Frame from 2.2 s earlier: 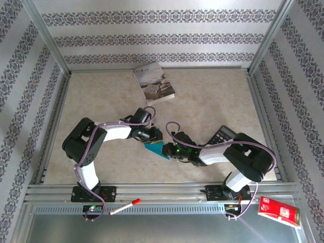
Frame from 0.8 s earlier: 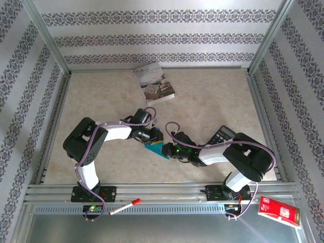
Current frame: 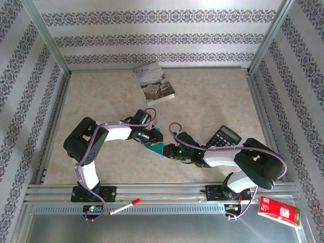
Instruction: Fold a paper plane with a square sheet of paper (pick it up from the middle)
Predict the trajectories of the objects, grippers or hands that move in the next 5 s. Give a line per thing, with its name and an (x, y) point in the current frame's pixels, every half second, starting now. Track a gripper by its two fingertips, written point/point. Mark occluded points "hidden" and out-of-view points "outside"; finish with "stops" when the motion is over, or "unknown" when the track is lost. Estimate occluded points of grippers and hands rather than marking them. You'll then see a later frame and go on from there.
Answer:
robot's left gripper: (160, 142)/(163, 141) (161, 142)/(164, 141) (161, 139)/(164, 138) (158, 142)/(161, 141) (159, 143)/(162, 142) (158, 144)/(161, 143) (158, 144)/(161, 143) (158, 144)/(161, 143) (158, 144)/(161, 142) (154, 137)/(157, 135) (152, 139)/(155, 137)

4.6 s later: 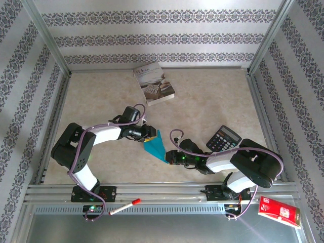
robot's right gripper: (165, 156)/(165, 156) (165, 156)/(165, 157) (164, 154)/(165, 154) (163, 155)/(163, 155) (162, 156)/(164, 156) (162, 156)/(163, 156) (160, 155)/(160, 155) (162, 155)/(162, 155) (162, 155)/(163, 156) (162, 156)/(162, 156) (158, 155)/(159, 155)

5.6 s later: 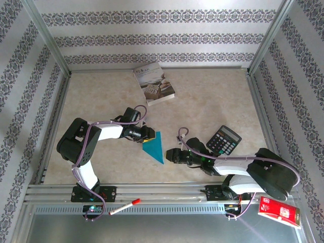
robot's right gripper: (165, 155)/(166, 155) (157, 154)/(158, 154) (159, 159)/(159, 159) (158, 160)/(158, 160) (158, 162)/(158, 162) (159, 163)/(159, 163) (161, 168)/(162, 168) (158, 156)/(159, 156) (156, 157)/(157, 157) (159, 162)/(159, 162) (161, 168)/(161, 168)

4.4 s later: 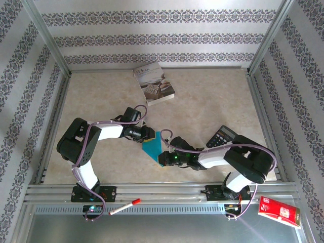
robot's left gripper: (151, 139)/(155, 137) (151, 139)/(155, 137) (151, 139)/(155, 137) (151, 139)/(155, 137) (151, 139)/(155, 137) (151, 134)/(154, 133) (157, 151)/(158, 151) (159, 154)/(159, 154) (157, 152)/(157, 152) (149, 138)/(149, 138) (145, 131)/(145, 131)
robot's right gripper: (158, 161)/(158, 161) (161, 167)/(161, 167) (162, 160)/(162, 160) (158, 158)/(158, 158) (159, 159)/(159, 159) stops

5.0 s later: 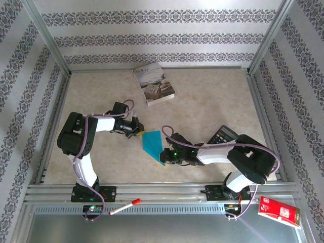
blue folded paper: (153, 146) (155, 149) (156, 149) (156, 148) (168, 135) (179, 121) (170, 132) (160, 142) stops
robot's left gripper: (145, 131)/(145, 131) (137, 126)/(139, 124) (149, 143)/(151, 142) (150, 143)/(152, 143) (150, 143)/(152, 142) (142, 119)/(145, 117) (122, 117)/(125, 113) (120, 119)/(123, 115) (146, 142)/(148, 141) (160, 143)/(160, 142) (163, 133)/(164, 133)
robot's right gripper: (161, 159)/(161, 159) (165, 161)/(166, 161) (169, 151)/(172, 151) (162, 156)/(166, 155) (163, 155)/(163, 155) (181, 131)/(181, 131) (178, 139)/(178, 139) (156, 155)/(159, 153) (169, 151)/(170, 150) (163, 153)/(163, 153) (157, 146)/(160, 146)

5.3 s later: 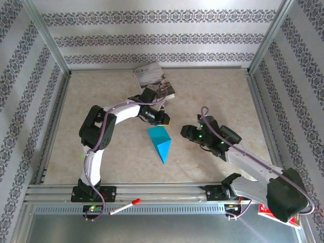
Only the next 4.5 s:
robot's left gripper: (167, 125)/(170, 124) (156, 145)/(160, 144) (166, 143)/(167, 143) (172, 143)/(173, 144) (154, 126)/(160, 126) (167, 150)/(169, 150) (163, 148)/(163, 148) (162, 147)/(162, 147) stops
robot's right gripper: (181, 131)/(188, 133) (180, 130)/(190, 133) (181, 133)/(191, 136) (184, 136)/(194, 140) (183, 137)/(193, 140) (180, 132)/(189, 135) (178, 134)/(186, 137) (172, 141)/(179, 143) (170, 141)/(177, 144) (171, 141)/(172, 142)

